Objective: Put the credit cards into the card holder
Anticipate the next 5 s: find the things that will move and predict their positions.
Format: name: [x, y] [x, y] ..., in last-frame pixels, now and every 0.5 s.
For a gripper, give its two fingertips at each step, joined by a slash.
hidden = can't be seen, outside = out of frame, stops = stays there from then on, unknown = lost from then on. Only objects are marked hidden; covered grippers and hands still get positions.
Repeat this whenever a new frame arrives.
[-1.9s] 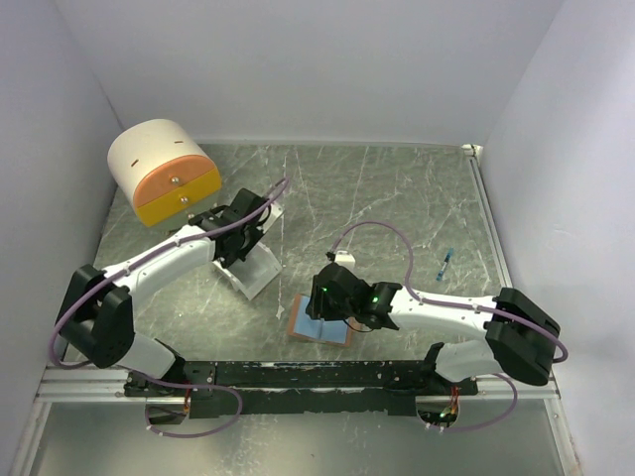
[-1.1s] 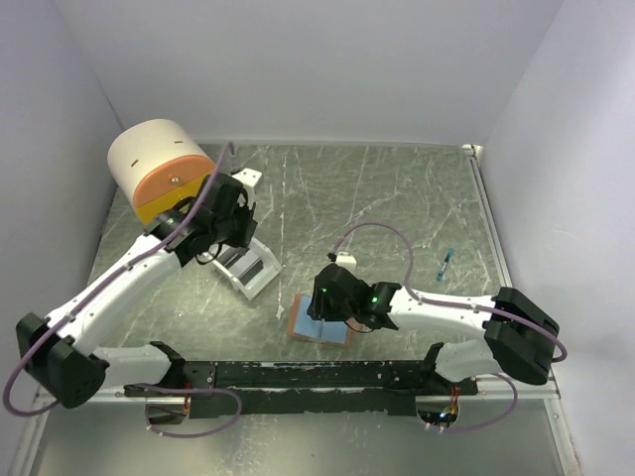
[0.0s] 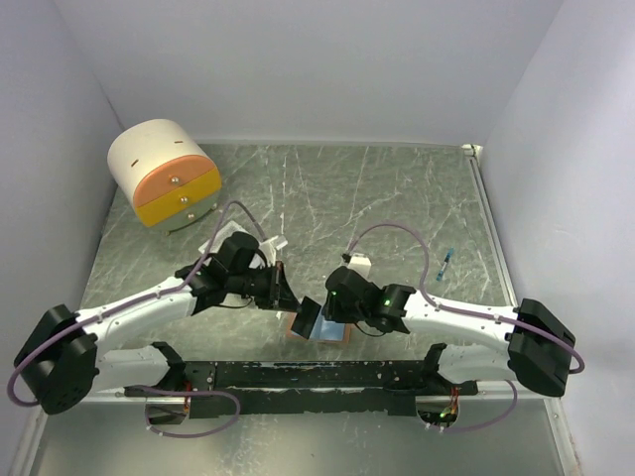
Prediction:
black credit card: [306, 317] [309, 320] [311, 319] [316, 320] [319, 319] [320, 321] stops
robot's left gripper: [301, 309]/[301, 309] [304, 314]/[304, 314] [308, 313]/[308, 313] [312, 315]/[312, 315] [314, 315]/[314, 315] [315, 317]/[315, 317] [317, 317]/[317, 317] stops
robot's right gripper: [323, 311]/[333, 312] [337, 318]/[344, 318] [340, 319]/[347, 320] [341, 321]/[348, 321] [341, 320]/[347, 321] [341, 320]/[348, 321] [341, 320]/[348, 321] [343, 320]/[350, 321] [344, 320]/[351, 321] [350, 325]/[358, 327] [350, 325]/[357, 326]

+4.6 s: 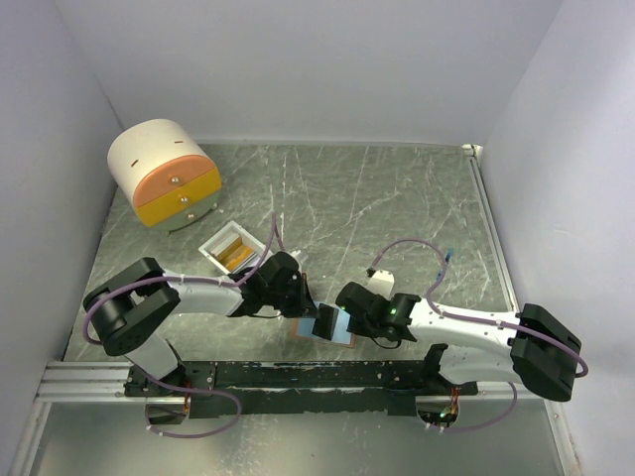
robot's left gripper: [319, 316]/[319, 316] [322, 316]/[322, 316] [313, 312]/[321, 311] [312, 317]/[322, 316] [317, 318]/[326, 317] [315, 317]/[325, 316] [305, 313]/[317, 313] [313, 314]/[324, 314] [316, 316]/[327, 316] [322, 317]/[333, 318] [313, 316]/[325, 316]

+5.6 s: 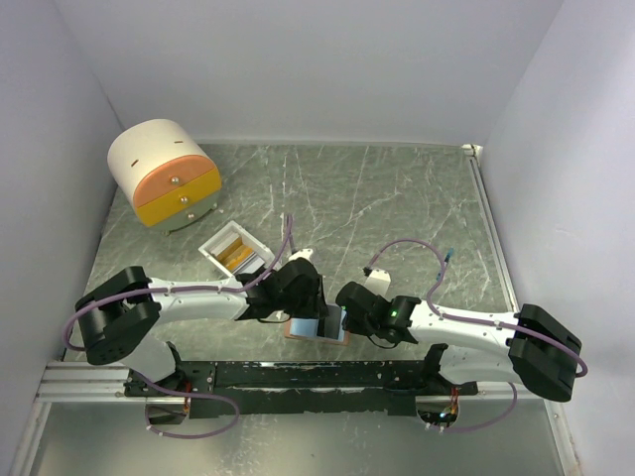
robot's left gripper: [316, 312]/[328, 313] [319, 315]/[332, 316] [321, 317]/[333, 318] [325, 317]/[337, 318] [302, 282]/[315, 283] [247, 238]/[263, 242] [229, 245]/[244, 253] [238, 254]/[249, 265] [239, 248]/[248, 259] [242, 251]/[251, 263] [236, 247]/[244, 257]
robot's right gripper: [344, 322]/[350, 324] [344, 322]/[350, 324] [344, 322]/[350, 324] [342, 321]/[348, 322] [342, 319]/[349, 320] [337, 312]/[346, 314] [330, 310]/[339, 312] [328, 309]/[338, 309] stops

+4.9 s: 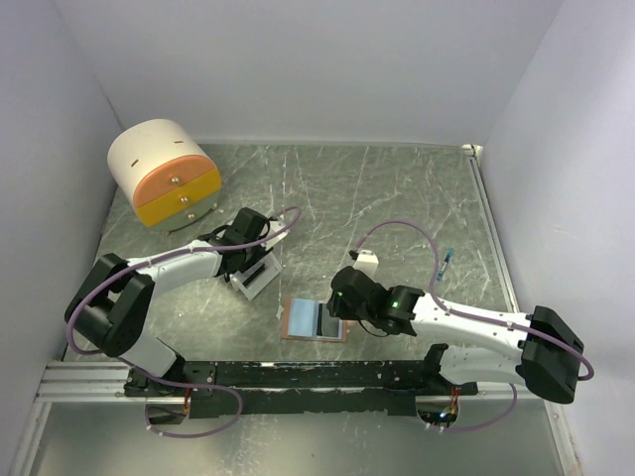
robot's left gripper: [237, 249]/[246, 259] [233, 243]/[238, 249] [227, 241]/[234, 248] [223, 238]/[230, 246] [223, 239]/[230, 247] [222, 239]/[230, 248] [222, 240]/[227, 246] [221, 240]/[228, 247] [218, 240]/[224, 247] [219, 241]/[221, 244] [220, 241]/[220, 241]

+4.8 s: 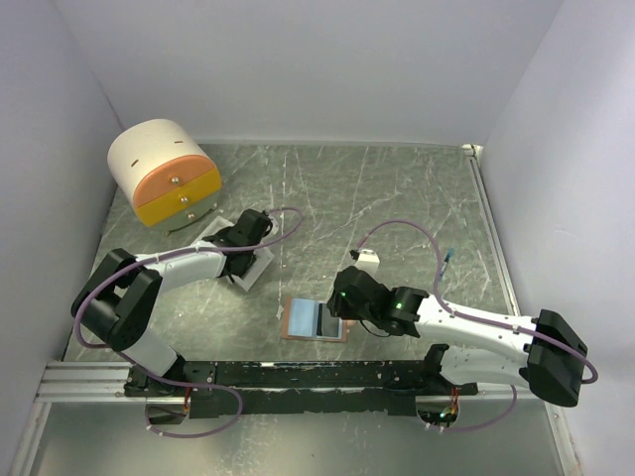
silver credit card: hidden hidden hidden hidden [288, 284] [292, 288] [297, 289] [301, 288] [303, 288] [300, 293] [299, 297]
robot's left gripper: [220, 241]/[221, 242] [222, 239]/[222, 239] [228, 236]/[228, 236] [255, 243]/[255, 243] [281, 279]/[281, 279] [284, 283]/[284, 283] [286, 282]/[286, 282] [288, 283]/[289, 284] [290, 292]/[291, 292] [289, 297]/[289, 297] [286, 303]/[286, 303]
robot's right gripper: [328, 304]/[338, 305] [328, 304]/[338, 305] [325, 304]/[334, 304] [311, 292]/[317, 293] [300, 280]/[306, 280] [301, 279]/[304, 280] [312, 283]/[312, 283] [318, 282]/[319, 281] [317, 281]/[318, 281] [320, 288]/[320, 288] [318, 281]/[319, 281]

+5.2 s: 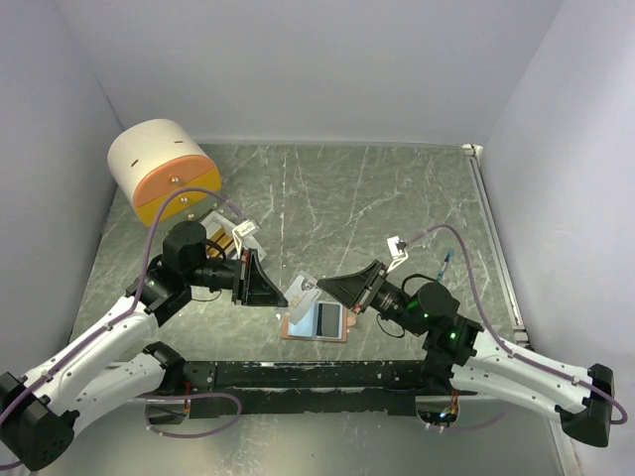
silver credit card: [299, 298] [299, 300] [289, 291] [279, 294] [278, 300] [277, 306] [277, 312] stops
silver credit card: [303, 294] [316, 282] [332, 280] [335, 306] [331, 307] [328, 309] [324, 311] [323, 312] [322, 314] stops
robot's left gripper: [286, 303]/[286, 303] [285, 304]/[285, 304] [280, 296]/[280, 296] [272, 298]/[272, 298] [272, 312]/[272, 312] [272, 315]/[272, 315] stops
robot's right gripper: [319, 280]/[320, 280] [336, 272]/[337, 272] [348, 270]/[349, 270] [341, 292]/[343, 292] [338, 283]/[340, 283] [334, 293]/[335, 293] [332, 294]/[333, 294] [334, 296]/[335, 296] [333, 295]/[334, 296] [332, 299]/[333, 299] [332, 304]/[333, 304]

